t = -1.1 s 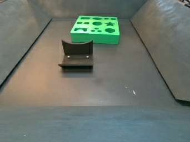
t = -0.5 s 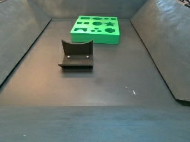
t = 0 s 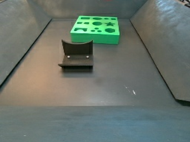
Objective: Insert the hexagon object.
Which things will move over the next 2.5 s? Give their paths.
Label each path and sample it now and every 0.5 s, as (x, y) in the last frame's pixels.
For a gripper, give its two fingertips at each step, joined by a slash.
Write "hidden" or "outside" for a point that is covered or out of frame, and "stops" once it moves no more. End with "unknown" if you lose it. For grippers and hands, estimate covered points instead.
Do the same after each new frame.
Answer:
red hexagonal peg: hidden (110, 4) (109, 11) (108, 19) (110, 20) (110, 22)
robot gripper: outside outside outside (102, 16)/(114, 17) (104, 17)/(115, 18) (104, 20)/(116, 20)

